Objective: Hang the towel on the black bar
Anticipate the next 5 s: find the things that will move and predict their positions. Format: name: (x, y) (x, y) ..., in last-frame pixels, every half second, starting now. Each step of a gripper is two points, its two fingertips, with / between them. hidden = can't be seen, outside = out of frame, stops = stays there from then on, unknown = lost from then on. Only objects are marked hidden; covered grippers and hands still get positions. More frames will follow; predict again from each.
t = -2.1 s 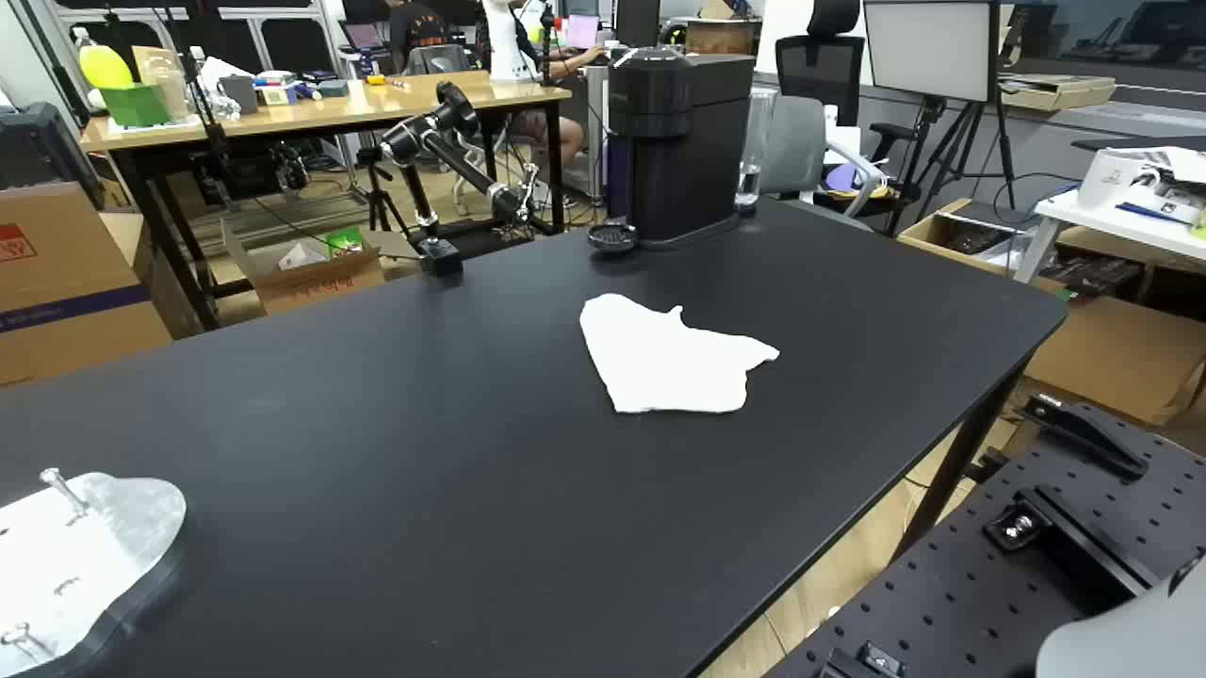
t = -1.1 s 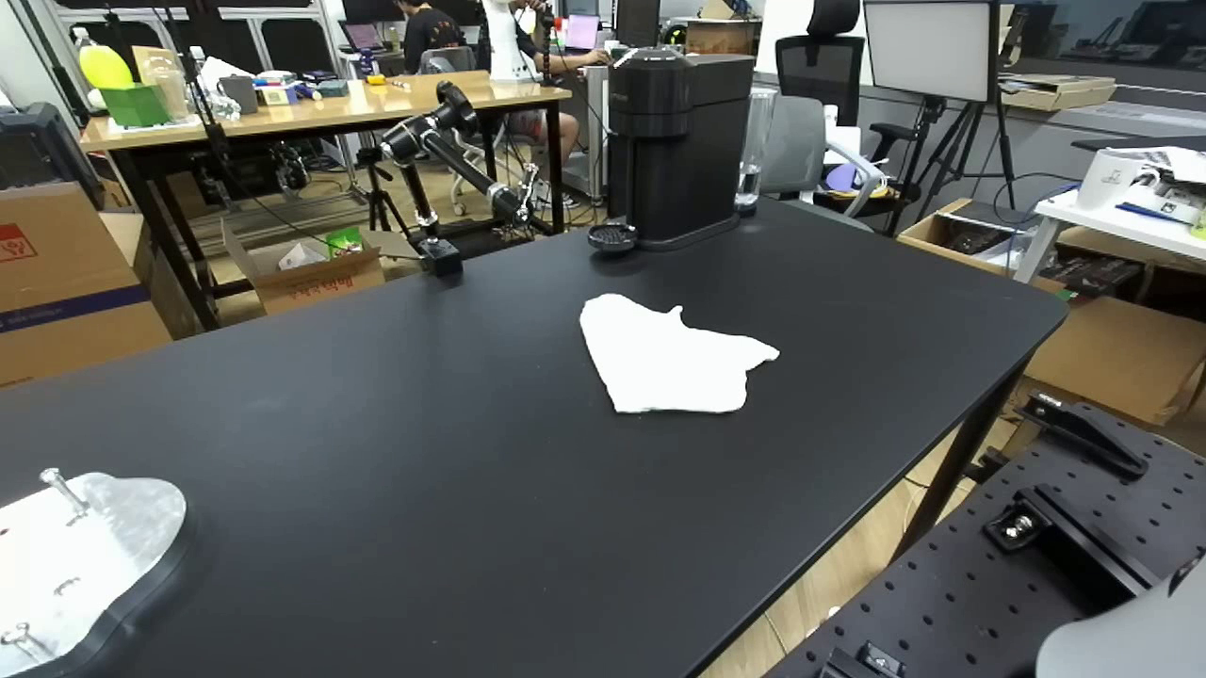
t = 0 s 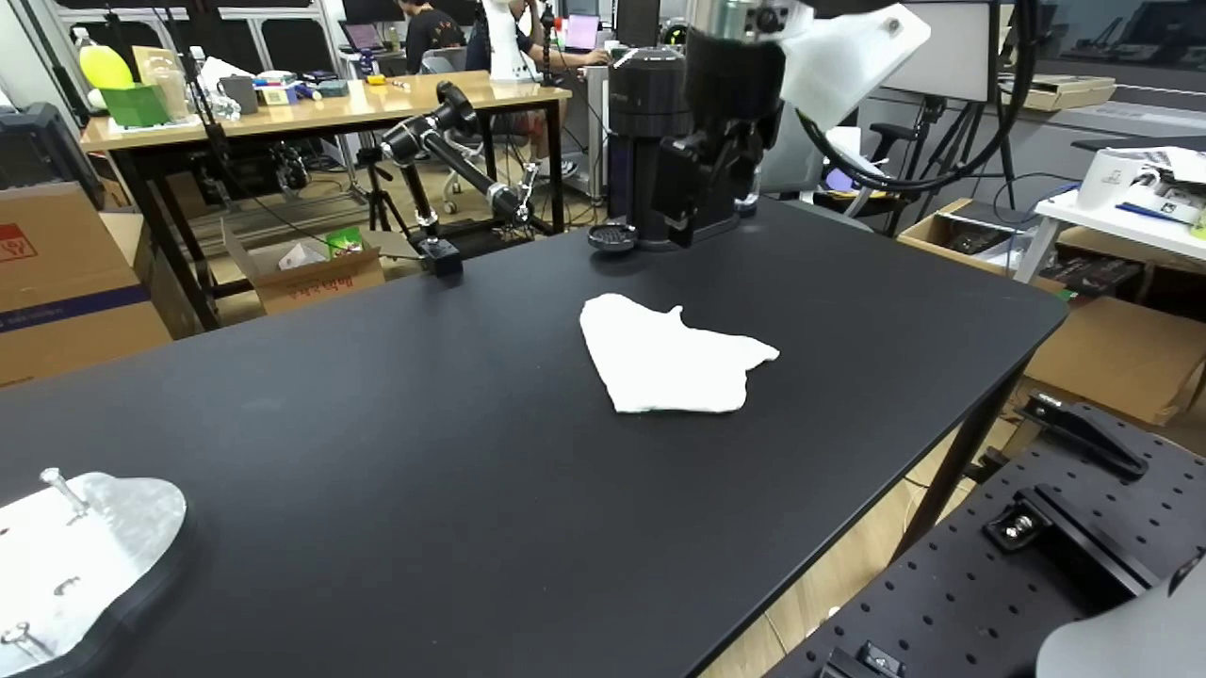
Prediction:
white towel with green pattern: (669, 360) (669, 360) (669, 360) (669, 360) (669, 358) (669, 351) (664, 307) (655, 220) (607, 154) (533, 119) (513, 142)
black robot gripper: (682, 245)/(742, 200) (685, 261)/(747, 212) (707, 335)/(766, 289) (675, 364)/(732, 324) (669, 371)/(707, 343) (672, 352)/(682, 345) (664, 278)/(670, 273) (642, 163)/(648, 157) (584, 83)/(591, 78) (502, 40)/(510, 36) (464, 91)/(473, 87)

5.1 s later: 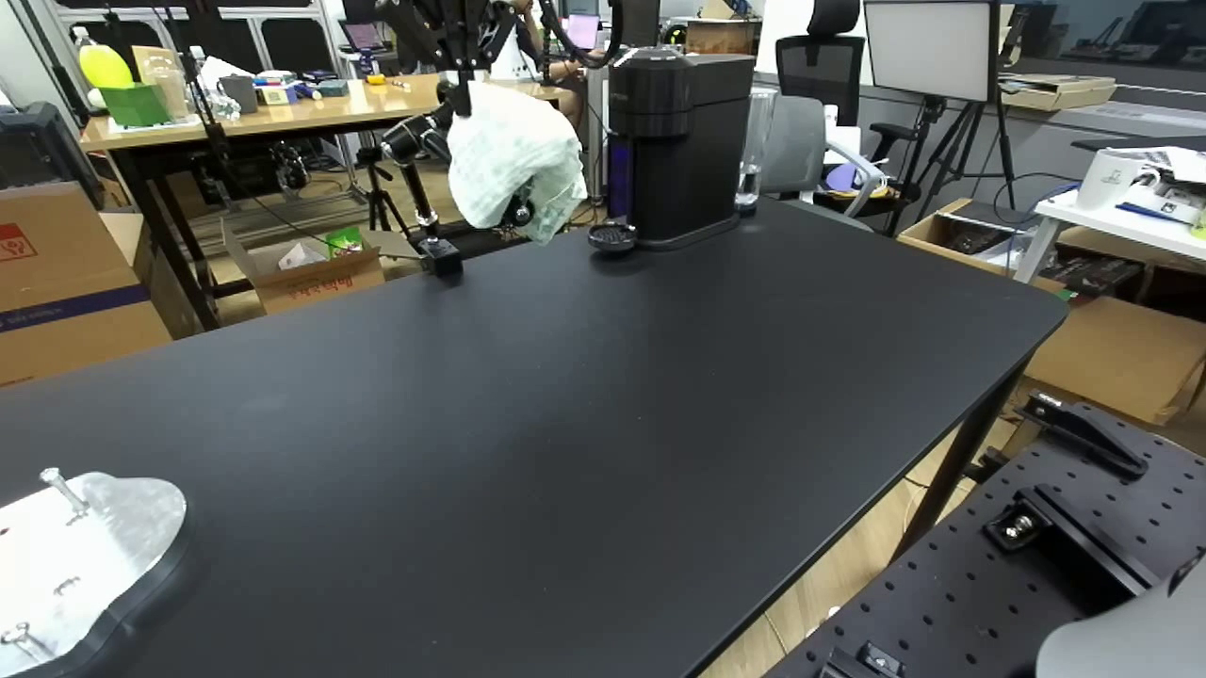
white towel with green pattern: (514, 156) (517, 176) (522, 186) (521, 190) (520, 194) (529, 251) (537, 305) (538, 332) (539, 358) stops
black robot gripper: (460, 117)/(469, 113) (476, 142)/(485, 140) (507, 156)/(514, 153) (512, 173)/(530, 161) (516, 190)/(546, 169) (512, 147)/(573, 121) (512, 115)/(598, 84) (538, 159)/(614, 123) (564, 203)/(631, 161) (584, 291)/(654, 248) (583, 364)/(652, 323)

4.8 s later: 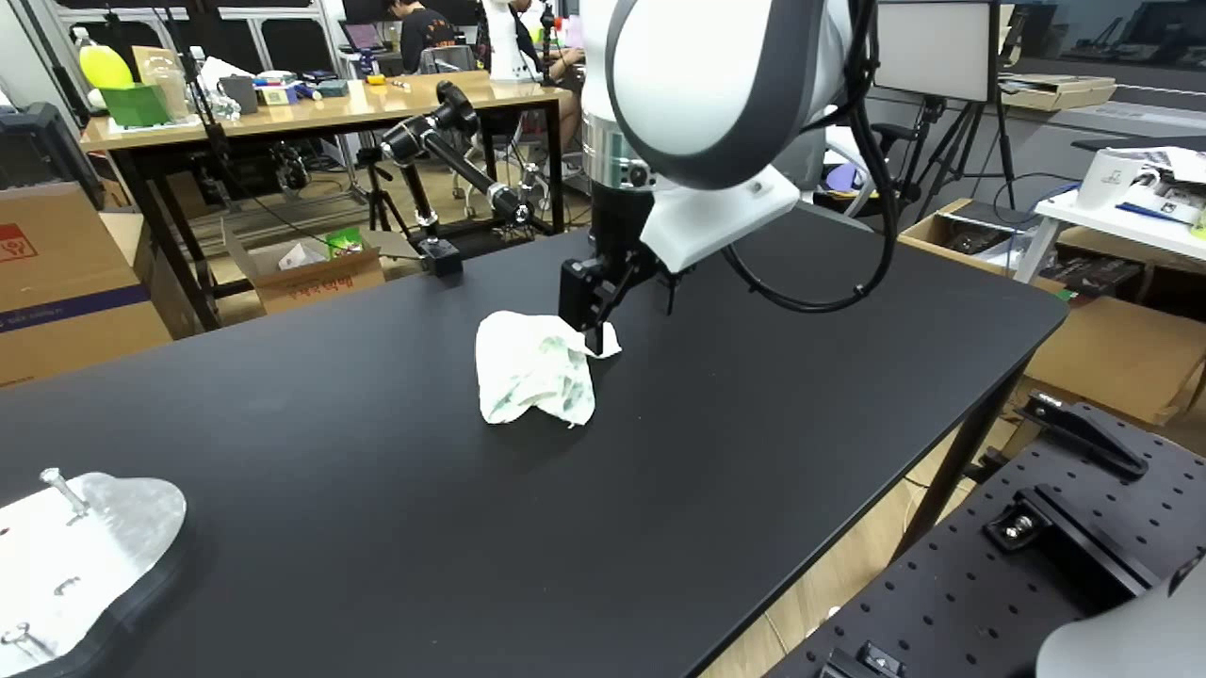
white towel with green pattern: (539, 365) (539, 365) (539, 365) (542, 363) (546, 361) (569, 348) (654, 301) (621, 224) (556, 198) (517, 189) (479, 180)
black robot gripper: (596, 354)/(669, 311) (565, 379)/(626, 341) (535, 403)/(582, 371) (561, 395)/(594, 373) (587, 387)/(605, 375) (615, 345)/(622, 340) (637, 198)/(644, 192) (627, 111)/(636, 107) (558, 85)/(567, 81) (502, 82)/(512, 78) (446, 79)/(457, 75)

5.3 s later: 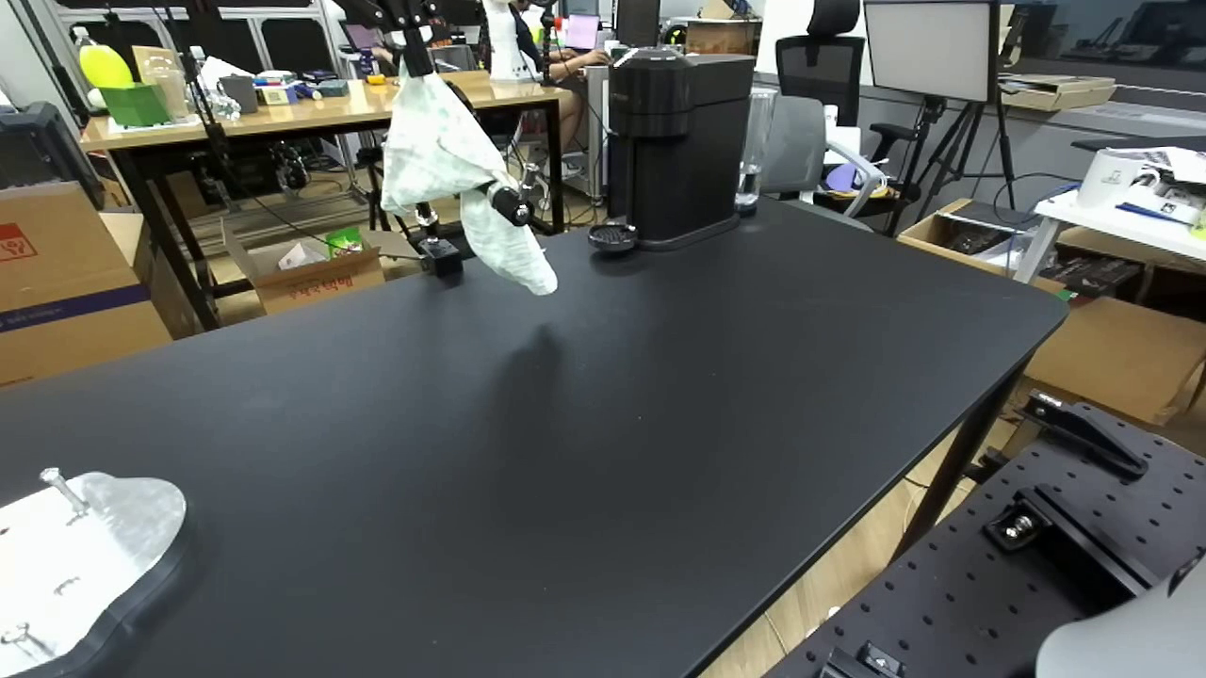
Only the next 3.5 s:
white towel with green pattern: (458, 175) (449, 172) (428, 209) (440, 209) (453, 209) (481, 222) (494, 235) (486, 239)
black robot gripper: (416, 77)/(428, 73) (397, 81)/(409, 79) (309, 218)/(320, 215) (351, 198)/(363, 195) (394, 178)/(405, 175) (413, 154)/(451, 146) (410, 140)/(480, 127) (405, 139)/(488, 124)

